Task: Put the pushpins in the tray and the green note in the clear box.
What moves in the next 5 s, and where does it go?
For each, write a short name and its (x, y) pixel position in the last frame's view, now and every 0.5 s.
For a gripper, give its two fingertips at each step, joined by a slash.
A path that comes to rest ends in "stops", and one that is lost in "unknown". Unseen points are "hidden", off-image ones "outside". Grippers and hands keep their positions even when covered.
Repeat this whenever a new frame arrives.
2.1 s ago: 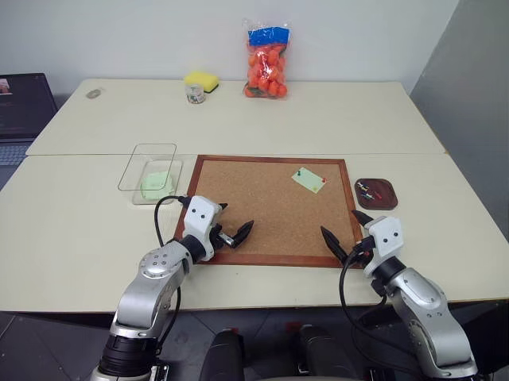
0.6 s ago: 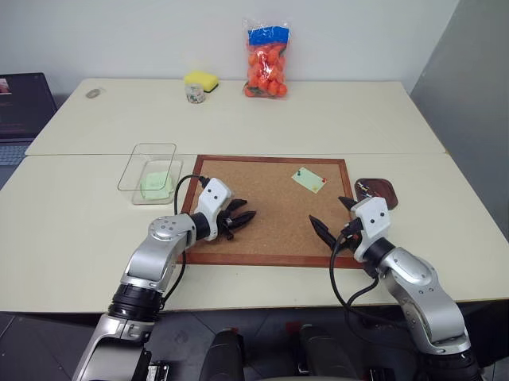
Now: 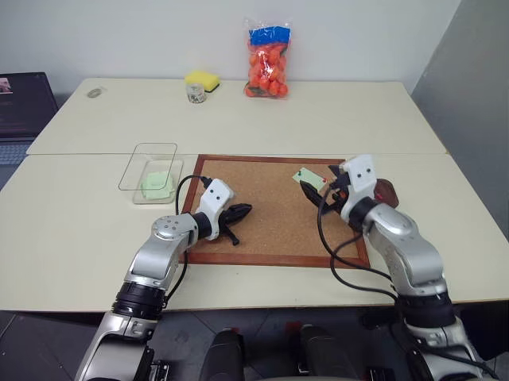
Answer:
right gripper: (300, 181)/(328, 165) (295, 171)/(313, 164) (296, 172)/(307, 167) (298, 172)/(304, 169) (299, 167)/(303, 165) (299, 154)/(303, 153) (335, 153)/(338, 151) (374, 191)/(377, 188) (369, 196)/(375, 192) (364, 198)/(379, 189) (359, 187)/(377, 180)

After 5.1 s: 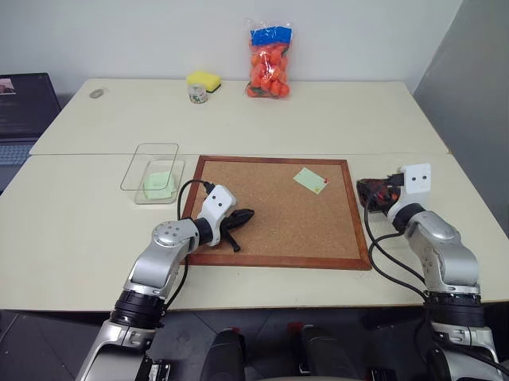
right gripper: (358, 184)/(377, 178) (321, 179)/(345, 173) (320, 180)/(332, 175) (323, 181)/(327, 178) (324, 176)/(328, 173) (347, 176)/(350, 174) (386, 192)/(389, 189) (377, 194)/(383, 190) (367, 192)/(380, 188) (357, 186)/(379, 179) (339, 183)/(365, 177)

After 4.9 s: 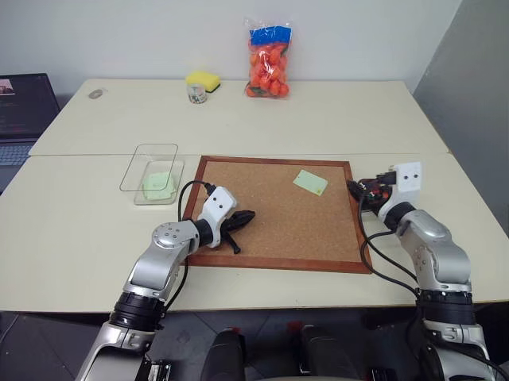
green paper note: (310, 183) (310, 183) (310, 183) (311, 179) (311, 163) (305, 167) (298, 169) (288, 169) (289, 172) (288, 180) (292, 183)
left gripper: (254, 211)/(255, 214) (254, 211)/(256, 214) (254, 211)/(256, 214) (254, 211)/(255, 214) (255, 206)/(258, 212) (261, 183)/(270, 203) (270, 164)/(283, 196) (286, 163)/(296, 192) (291, 168)/(297, 185) (289, 176)/(293, 180) (288, 178)/(287, 183)
right gripper: (348, 182)/(373, 176) (305, 188)/(331, 179) (312, 193)/(325, 187) (316, 186)/(320, 184) (316, 167)/(318, 165) (310, 169)/(312, 166) (302, 170)/(305, 167) (293, 168)/(295, 166) (293, 167)/(295, 165) (294, 165)/(296, 163) (320, 158)/(322, 156)

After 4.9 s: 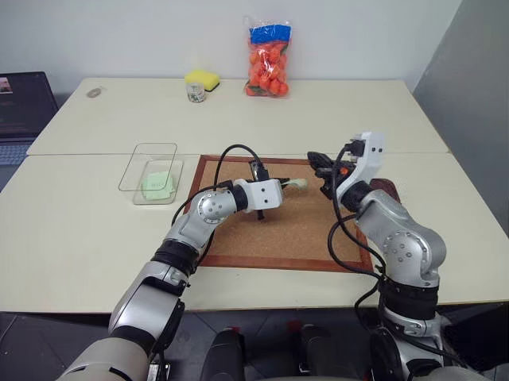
green paper note: (293, 183) (284, 179) (282, 175) (278, 176) (278, 176) (278, 176) (270, 171) (238, 157) (168, 144) (156, 158) (153, 172)
left gripper: (289, 179)/(289, 183) (282, 176)/(281, 180) (278, 174)/(278, 177) (275, 174)/(276, 178) (274, 175)/(275, 178) (274, 175)/(275, 178) (268, 169)/(269, 173) (238, 156)/(240, 159) (167, 148)/(169, 150) (150, 160)/(154, 163) (129, 153)/(148, 158)
right gripper: (308, 155)/(309, 152) (369, 172)/(371, 170) (373, 187)/(375, 185) (376, 185)/(378, 182) (376, 191)/(378, 188) (375, 195)/(378, 192) (367, 189)/(378, 184) (335, 176)/(351, 167) (241, 184)/(264, 156) (227, 185)/(248, 155) (223, 186)/(243, 155)

